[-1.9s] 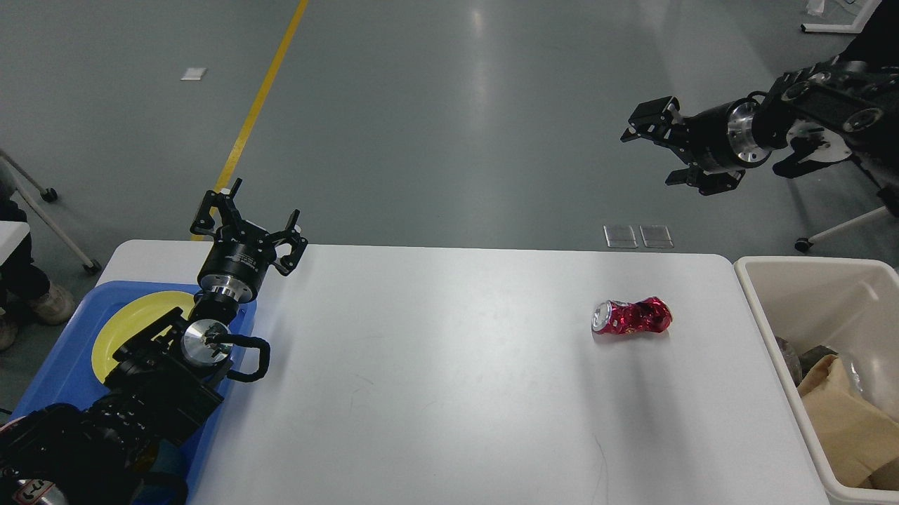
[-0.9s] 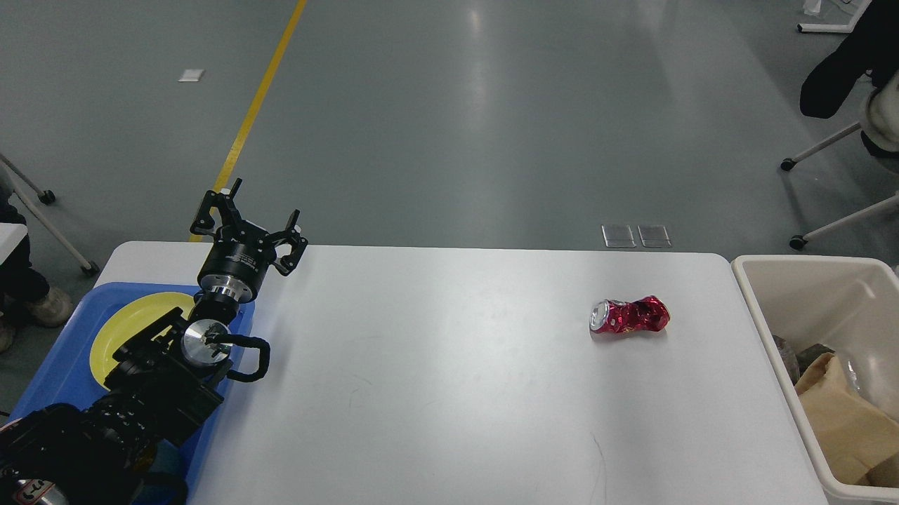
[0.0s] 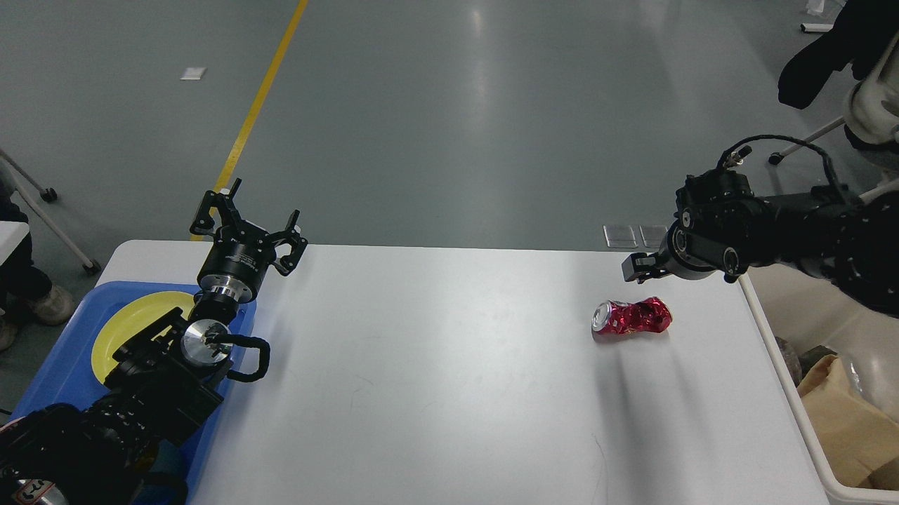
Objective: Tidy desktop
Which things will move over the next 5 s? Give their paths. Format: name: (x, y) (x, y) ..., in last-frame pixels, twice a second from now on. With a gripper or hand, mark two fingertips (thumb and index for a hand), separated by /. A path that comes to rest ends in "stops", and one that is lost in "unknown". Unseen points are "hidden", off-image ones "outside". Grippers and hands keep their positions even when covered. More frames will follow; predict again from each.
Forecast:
hand on the left: outside outside outside outside outside outside outside outside outside (121, 174)/(111, 181) (263, 155)/(255, 165)
hand on the right: outside outside outside outside outside outside outside outside (49, 80)/(59, 91) (154, 63)/(161, 75) outside
robot's right gripper: (640, 277)/(698, 268) (652, 300)/(708, 296) (632, 304)/(685, 306) (625, 314)/(657, 319) (627, 323)/(634, 326) (631, 312)/(685, 323) (648, 249)/(697, 214) (630, 343)/(650, 295) (631, 314)/(654, 267) (639, 337)/(663, 292) (590, 332)/(626, 301)

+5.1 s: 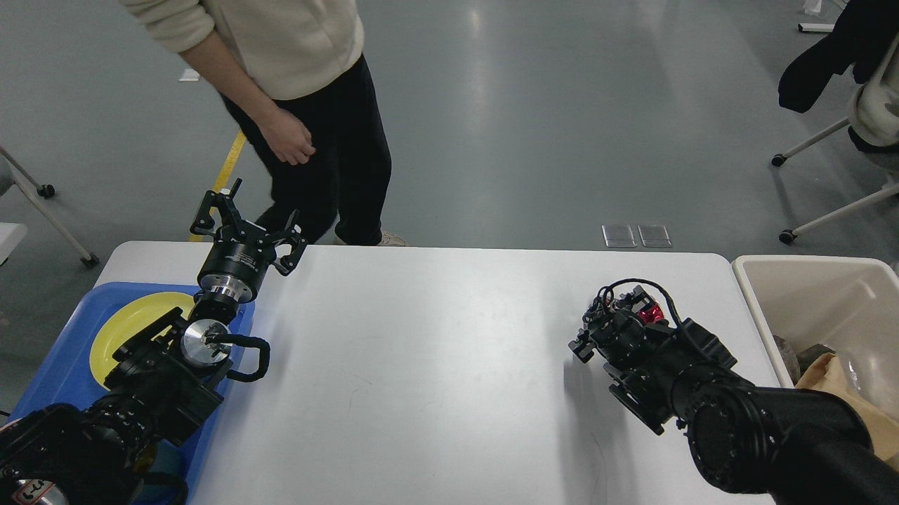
crushed red can: (627, 313) (627, 311) (604, 262) (615, 236) (677, 348) (643, 372) (631, 370) stops
hand on the left: (313, 149)/(306, 160) (388, 186)/(378, 195) (442, 134)/(438, 142) (487, 90)/(484, 97) (499, 70)/(495, 78) (486, 102)/(481, 110) (530, 134)/(522, 142) (553, 118)/(545, 127) (591, 102)/(595, 109) (641, 88)/(652, 94) (689, 105)/(682, 115)
hand on the right: outside (545, 104)/(549, 115) (637, 195)/(667, 224) (619, 216)/(628, 246) (660, 326)/(690, 356) (652, 228)/(671, 254) outside (673, 50)/(673, 60) outside outside outside
robot's right gripper: (586, 330)/(623, 299) (586, 318)/(624, 288) (606, 314)/(609, 312) (589, 332)/(630, 304) (621, 359)/(675, 340) (693, 216)/(763, 198) (719, 116)/(801, 93) (723, 267)/(792, 274) (667, 346)/(723, 369) (617, 385)/(669, 410) (599, 372)/(649, 396)

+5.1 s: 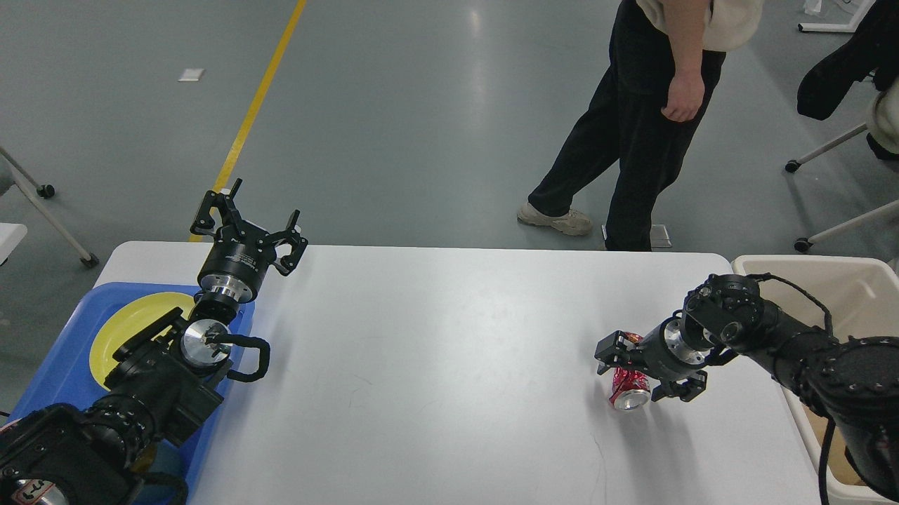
crushed red can: (631, 370) (631, 373) hidden hidden hidden hidden (868, 391) hidden hidden (843, 348) (843, 348)
hand on the left: (698, 109)/(687, 121) (730, 136)/(743, 143) outside outside outside outside outside outside outside outside outside
robot's right gripper: (600, 373)/(648, 396) (626, 379)/(626, 379) (655, 337)/(655, 337) (873, 73)/(873, 73) outside outside outside (712, 265)/(766, 285) (543, 67)/(561, 122) outside/(708, 36) (728, 98)/(680, 147)

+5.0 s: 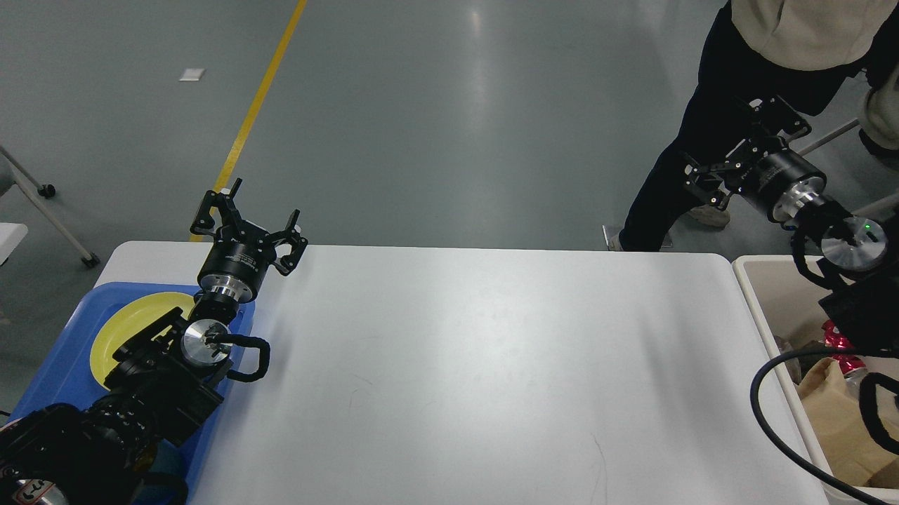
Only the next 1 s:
robot's right gripper: (728, 99)/(681, 148) (733, 127)/(687, 174) (654, 220)/(618, 262)

